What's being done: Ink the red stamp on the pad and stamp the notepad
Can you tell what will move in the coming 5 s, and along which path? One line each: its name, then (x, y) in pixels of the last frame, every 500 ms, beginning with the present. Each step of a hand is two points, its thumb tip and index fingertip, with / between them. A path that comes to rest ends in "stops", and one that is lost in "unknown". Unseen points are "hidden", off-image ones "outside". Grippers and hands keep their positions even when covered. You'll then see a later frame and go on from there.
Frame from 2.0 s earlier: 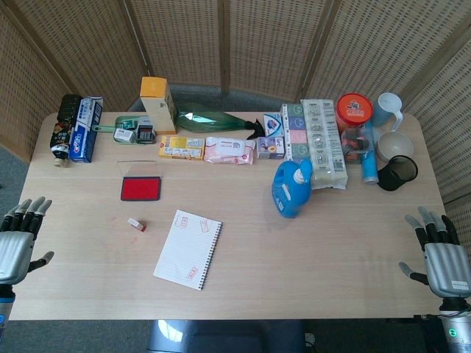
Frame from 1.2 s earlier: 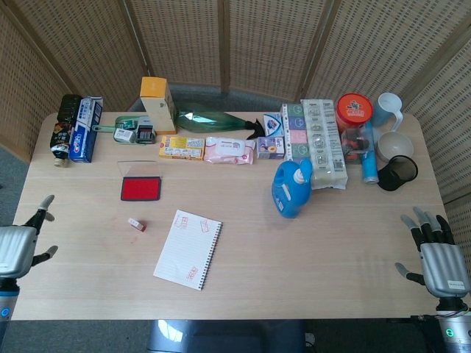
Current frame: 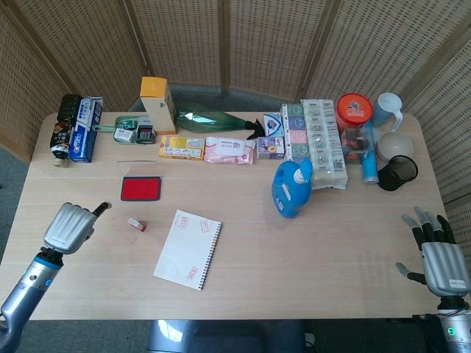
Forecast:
small red and white stamp: (137, 224) (137, 224) (137, 224) (137, 224) (137, 224) (137, 224) (137, 224) (137, 224) (138, 223) (137, 221) (132, 201)
left robot hand: (93, 230)/(110, 205) (110, 227)/(123, 213) (121, 227)/(131, 215) (127, 227)/(135, 217) (130, 226)/(138, 215) (131, 227)/(139, 215) (132, 225)/(140, 214) (134, 225)/(141, 216) (135, 223)/(141, 217) (133, 221)/(139, 215) (128, 201)/(134, 194)

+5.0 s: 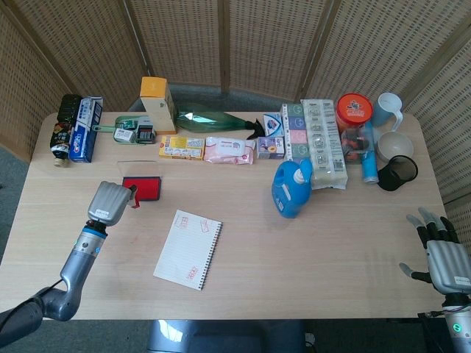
small red and white stamp: (132, 201) (132, 191) (134, 190) (137, 190) (138, 192) (139, 192) (142, 190) (153, 214) (159, 252) (159, 269) (161, 269)
left robot hand: (128, 201)/(134, 194) (130, 190)/(135, 183) (131, 189)/(137, 182) (134, 189)/(140, 182) (135, 190)/(141, 183) (136, 191)/(143, 184) (138, 190)/(145, 182) (149, 214)/(157, 207) (155, 253)/(166, 247) (156, 270)/(167, 264) (159, 271)/(169, 267)

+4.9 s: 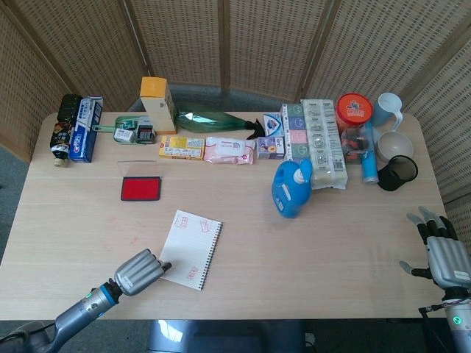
small red and white stamp: (160, 270) (165, 267) (164, 266) (160, 260) (149, 244) (136, 225) (135, 223) (137, 226) stops
left robot hand: (158, 271)/(169, 266) (162, 271)/(171, 268) (161, 270)/(171, 266) (157, 263)/(167, 258) (146, 246)/(156, 240) (133, 226)/(142, 217) (132, 222)/(141, 213) (134, 224)/(143, 215) (135, 225)/(145, 215) stops

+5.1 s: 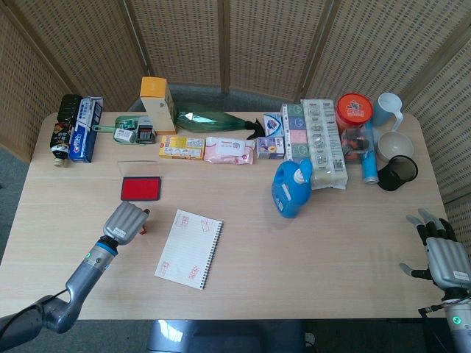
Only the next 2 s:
left robot hand: (138, 226)/(148, 213) (136, 224)/(147, 212) (120, 224)/(132, 204) (82, 243)/(99, 197) (53, 256)/(50, 203)
right robot hand: (401, 264)/(408, 217) (402, 264)/(409, 216) (400, 264)/(407, 217) (399, 262)/(407, 213) (397, 255)/(408, 207)

